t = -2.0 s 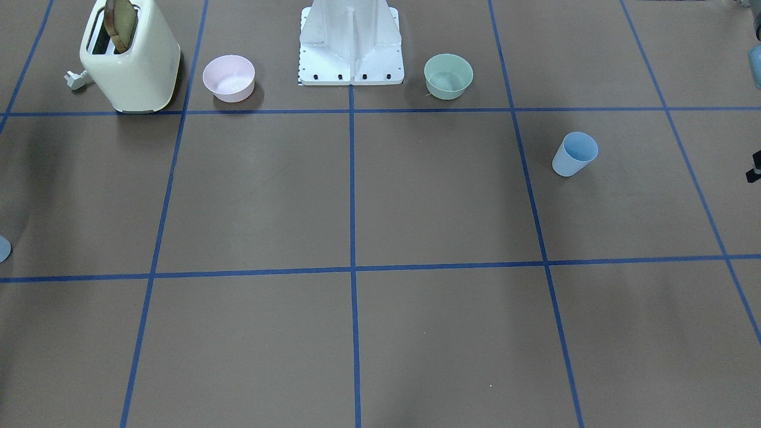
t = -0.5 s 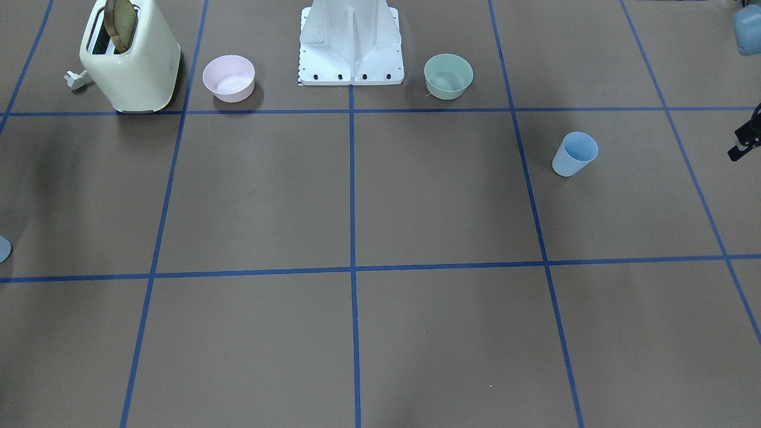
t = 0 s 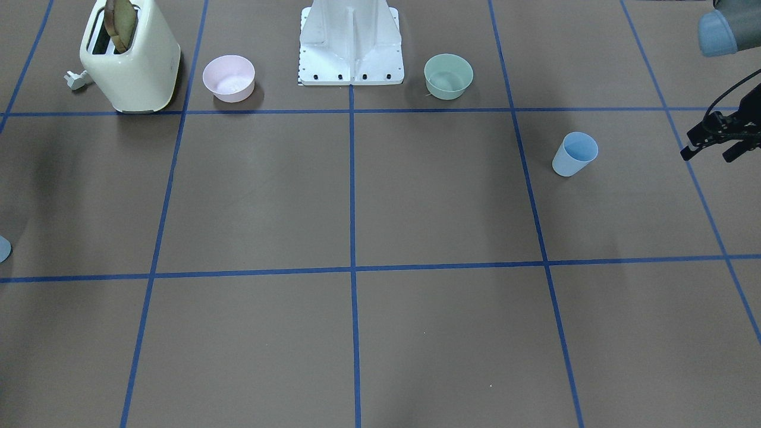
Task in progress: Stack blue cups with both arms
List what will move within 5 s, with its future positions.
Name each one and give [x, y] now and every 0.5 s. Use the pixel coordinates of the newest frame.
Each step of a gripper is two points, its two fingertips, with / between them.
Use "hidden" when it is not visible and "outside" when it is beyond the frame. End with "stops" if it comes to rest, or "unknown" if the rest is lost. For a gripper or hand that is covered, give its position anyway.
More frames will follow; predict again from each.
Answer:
light blue cup: [575, 153] [575, 153] [575, 153] [575, 153] [575, 153] [575, 153] [575, 153] [574, 153] [572, 153] [563, 153] [546, 158]
robot's left gripper: [723, 160]/[684, 158] [695, 156]/[657, 155] [675, 148]/[638, 147] [654, 145]/[617, 143] [636, 141]/[601, 138] [628, 146]/[595, 145] [608, 149]/[581, 146] [594, 152]/[579, 151] [590, 153]/[583, 152] [586, 150]/[585, 150] [564, 155]/[563, 155]

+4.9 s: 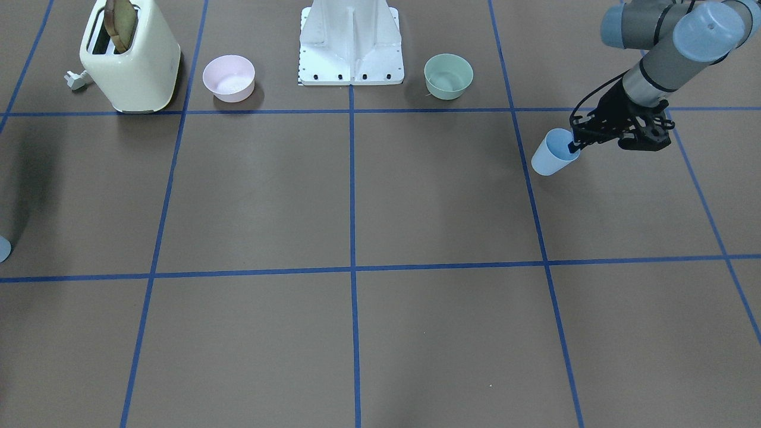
light blue cup: [555, 152] [514, 177] [472, 200] [424, 214] [381, 223] [361, 213] [346, 207] stops
robot's left gripper: [572, 151]/[571, 151] [528, 172]/[527, 172] [487, 197]/[486, 198] [439, 217]/[438, 217] [396, 220]/[395, 220] [370, 207]/[369, 207] [365, 204]/[364, 204] [379, 209]/[348, 205] [424, 212]/[380, 206] [495, 232]/[450, 225] [575, 237]/[530, 228]

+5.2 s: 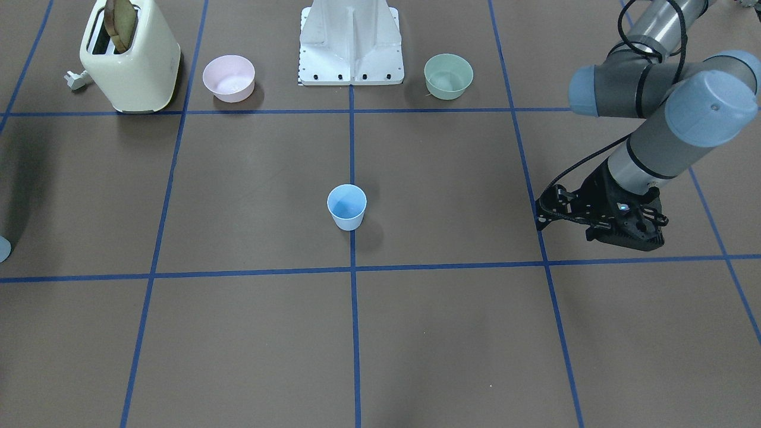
light blue cup: [1, 248] [1, 248] [1, 248] [1, 249] [2, 250] [2, 251] [22, 251] [56, 248] [90, 245] [168, 228] [254, 209]
robot's left gripper: [584, 237]/[538, 227] [590, 236]/[545, 226] [590, 236]/[545, 226] [590, 236]/[545, 226] [590, 235]/[545, 226] [590, 235]/[545, 226] [591, 235]/[545, 226] [591, 236]/[546, 226] [594, 236]/[549, 227] [597, 236]/[552, 227] [611, 237]/[565, 229]
robot's right gripper: outside outside outside outside outside outside outside outside [57, 256]/[56, 257] [146, 246]/[144, 246] [233, 217]/[232, 217]

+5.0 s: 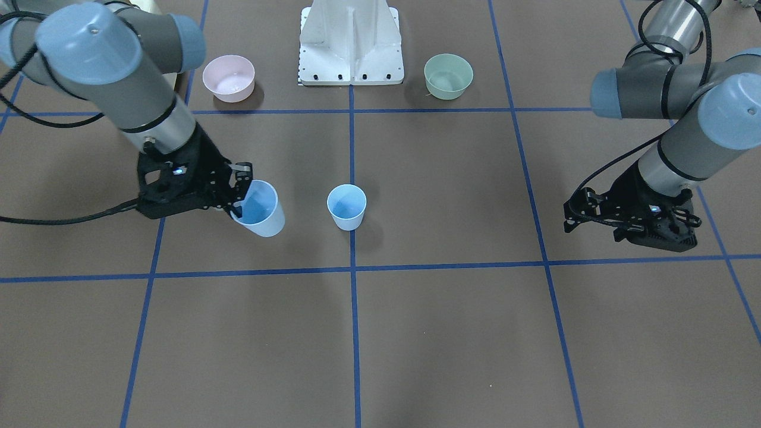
light blue cup: [258, 208] [290, 199] [322, 190] [345, 186] [346, 197] [346, 203] stops
robot's left gripper: [613, 237]/[567, 229] [641, 239]/[594, 230] [645, 238]/[599, 229] [646, 239]/[599, 230] [646, 239]/[599, 230] [648, 240]/[601, 231] [679, 241]/[631, 232] [760, 234]/[708, 224] outside outside outside
robot's right gripper: [238, 216]/[237, 216] [308, 188]/[306, 189] [327, 183]/[325, 183] [327, 189]/[325, 189] [327, 192]/[326, 192] [341, 188]/[312, 196] [289, 219]/[237, 230] [181, 259]/[122, 267] [108, 279]/[44, 287] outside outside

